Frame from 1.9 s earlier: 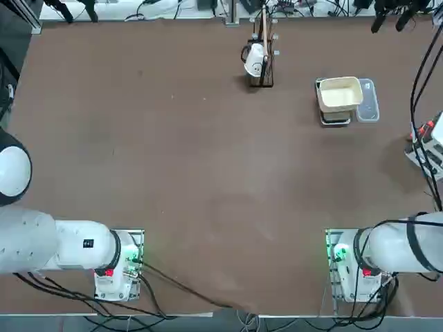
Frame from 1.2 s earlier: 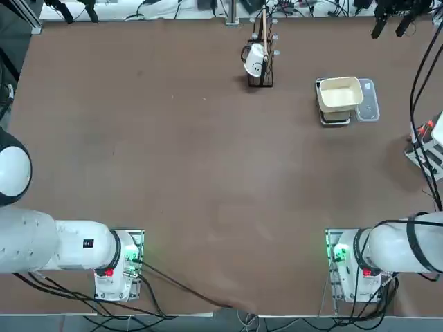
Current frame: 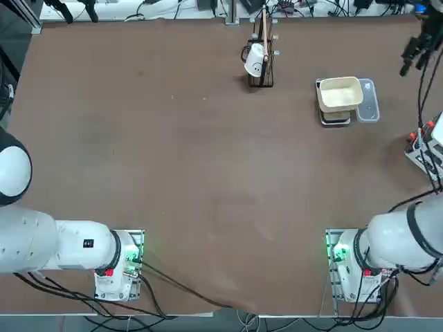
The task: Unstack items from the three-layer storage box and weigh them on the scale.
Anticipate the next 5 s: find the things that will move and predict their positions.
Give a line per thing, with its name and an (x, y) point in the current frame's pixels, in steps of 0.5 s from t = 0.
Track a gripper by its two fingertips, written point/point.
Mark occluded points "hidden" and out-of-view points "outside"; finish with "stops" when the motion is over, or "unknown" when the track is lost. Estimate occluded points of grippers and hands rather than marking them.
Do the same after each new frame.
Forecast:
clear drawer with red knob: (433, 143) (433, 143) (433, 143) (433, 143) (433, 143) (433, 143) (433, 143) (433, 143) (433, 140) (427, 127) (421, 119)
right gripper: (402, 75)/(419, 69) (421, 100)/(425, 98) (419, 125)/(424, 124) (420, 129)/(424, 127) (421, 131)/(425, 129) (422, 132)/(426, 131) (422, 131)/(426, 129) (422, 129)/(426, 128) (420, 127)/(424, 126) (411, 117)/(414, 116) (403, 108)/(406, 108)

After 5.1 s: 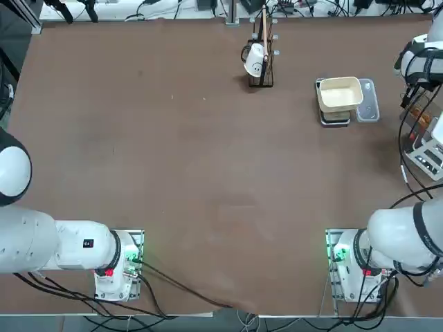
brown chicken wing: (422, 116) (420, 116) (420, 116) (420, 116) (420, 116) (420, 116) (420, 116) (421, 115) (422, 107) (413, 90) (382, 83)
right gripper: (401, 107)/(405, 107) (400, 106)/(404, 106) (404, 93)/(407, 91) (409, 103)/(413, 102) (414, 113)/(418, 112) (411, 116)/(419, 116) (408, 119)/(419, 119) (410, 116)/(418, 115) (412, 107)/(416, 106) (401, 89)/(406, 88) (372, 80)/(378, 78)

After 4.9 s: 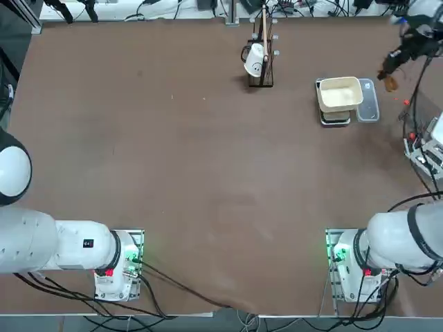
clear drawer with red knob: (419, 116) (419, 116) (419, 116) (419, 116) (419, 116) (420, 117) (423, 122) (425, 127) (428, 132) (432, 141) (433, 143)
brown chicken wing: (389, 82) (362, 89) (343, 94) (336, 96) stops
right gripper: (379, 78)/(383, 77) (354, 84)/(360, 83) (341, 84)/(351, 84) (351, 81)/(363, 81) (381, 91)/(385, 87) (396, 101)/(399, 99) (400, 110)/(403, 108) (404, 119)/(408, 118) (409, 126)/(413, 126) (417, 129)/(422, 129) (416, 127)/(420, 126)

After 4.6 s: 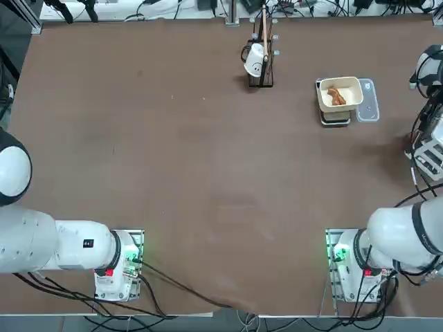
right gripper: (419, 130)/(424, 129) (414, 126)/(418, 124) (409, 121)/(413, 119) (406, 119)/(410, 117) (408, 126)/(412, 125) (410, 133)/(414, 132) (412, 135)/(415, 134) stops

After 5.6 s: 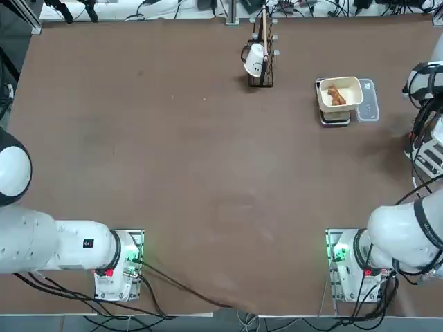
clear drawer with red knob: (425, 147) (419, 137) (413, 125) (412, 124) stops
right gripper: (413, 135)/(416, 134) (405, 126)/(409, 126) (396, 116)/(400, 116) (401, 113)/(405, 113) (405, 111)/(409, 110) (410, 108)/(414, 107) (410, 115)/(414, 114) (410, 122)/(414, 121) (403, 124)/(410, 121) (392, 125)/(404, 120) (392, 125)/(404, 121)

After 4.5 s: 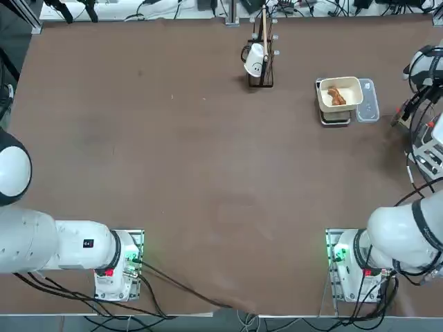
beige dumpling: (406, 120) (406, 120) (406, 120) (406, 120) (406, 120) (406, 120) (406, 114) (405, 105) (404, 96) (381, 83) (359, 82)
right gripper: (392, 125)/(404, 120) (392, 125)/(404, 121) (392, 125)/(404, 122) (392, 124)/(404, 123) (393, 124)/(403, 124) (398, 125)/(403, 126) (399, 118)/(403, 118) (397, 108)/(402, 107) (396, 99)/(401, 95) (373, 85)/(381, 82) (353, 79)/(365, 76)

